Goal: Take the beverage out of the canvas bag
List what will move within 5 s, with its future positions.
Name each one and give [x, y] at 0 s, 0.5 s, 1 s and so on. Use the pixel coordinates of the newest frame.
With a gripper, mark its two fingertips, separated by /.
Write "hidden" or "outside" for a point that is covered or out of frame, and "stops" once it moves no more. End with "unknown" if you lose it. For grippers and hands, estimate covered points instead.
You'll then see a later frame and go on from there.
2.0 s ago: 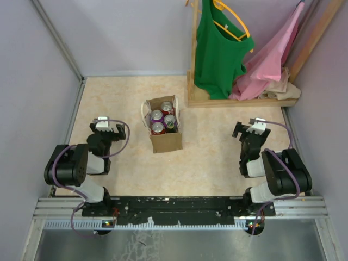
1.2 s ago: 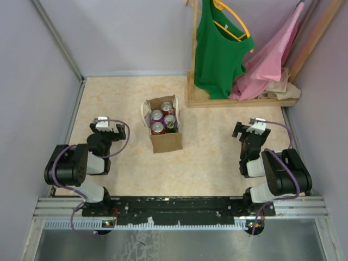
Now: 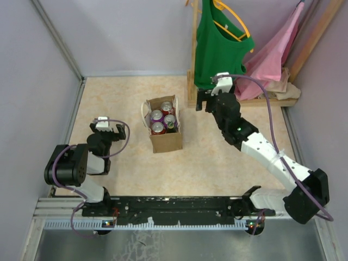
green glass bottle: [171, 130] [171, 130] [171, 130] hidden hidden hidden hidden hidden hidden [169, 117] [186, 101]
robot's right gripper: [198, 95]/[218, 92] [172, 106]/[172, 106] [157, 115]/[158, 114] [153, 125]/[161, 118] [158, 124]/[166, 118] [164, 128]/[172, 122] [164, 123]/[169, 121] [164, 123]/[168, 120] [159, 112]/[164, 109] [156, 94]/[161, 91] [173, 68]/[180, 66]

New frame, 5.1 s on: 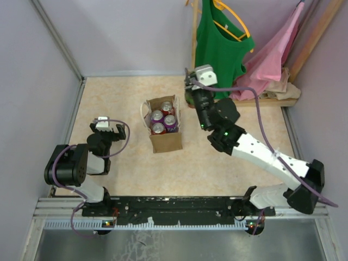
green glass bottle: [190, 97] [233, 111] [226, 121] [217, 119] stops
robot's right gripper: [188, 67]/[195, 65] [240, 90]/[246, 91] [230, 101]/[236, 102] [219, 100]/[224, 101] [211, 96]/[231, 97] [200, 68]/[214, 65] [156, 105]/[158, 104] [151, 121]/[153, 119] [152, 137]/[164, 127] stops

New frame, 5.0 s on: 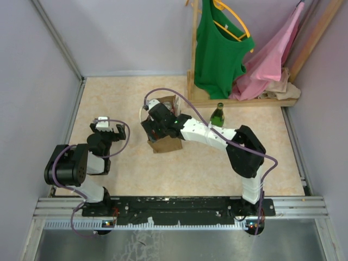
red cola can: [158, 130] hidden hidden hidden hidden hidden hidden hidden [196, 118] stops
robot's right gripper: [151, 137]/[164, 128] [152, 135]/[163, 128] [153, 134]/[163, 128] [153, 118]/[164, 110] [174, 86]/[190, 79] [212, 90]/[229, 88] [201, 101]/[215, 98] [193, 112]/[205, 108] [191, 115]/[203, 112] [189, 116]/[203, 113] [188, 104]/[204, 99]

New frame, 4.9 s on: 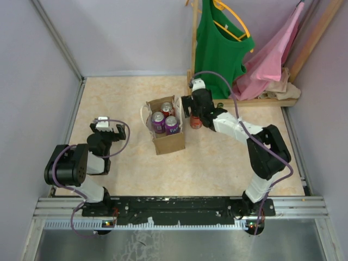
robot's right gripper: [188, 109]/[203, 105] [176, 90]/[195, 83] [157, 107]/[171, 96] [153, 122]/[166, 111] [163, 121]/[177, 113] [163, 125]/[177, 116] [166, 128]/[176, 122] [166, 125]/[177, 118] [168, 95]/[182, 87] [205, 90]/[222, 86] [219, 119]/[234, 117]

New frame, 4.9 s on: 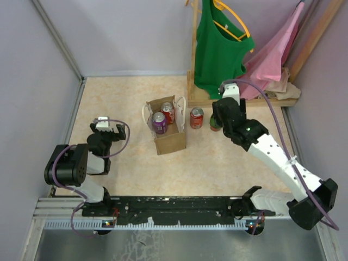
robot's right gripper: [221, 115]/[236, 113] [211, 132]/[225, 130] [209, 136]/[221, 134] [208, 132]/[227, 131] [189, 93]/[209, 89] [160, 106]/[172, 100] [156, 120]/[168, 112] [155, 123]/[167, 116] [155, 128]/[167, 122] [154, 125]/[165, 120] [155, 125]/[166, 120]

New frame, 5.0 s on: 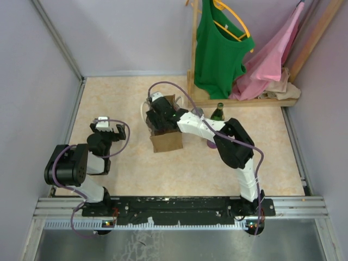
robot's right gripper: [155, 125]/[166, 120] [153, 114]/[165, 107] [166, 95]/[181, 88] [193, 99]/[209, 95] [192, 123]/[205, 119] [191, 140]/[203, 136] [189, 138]/[201, 135] [186, 129]/[202, 125] [183, 90]/[202, 86] [153, 102]/[167, 94] [158, 112]/[173, 106]

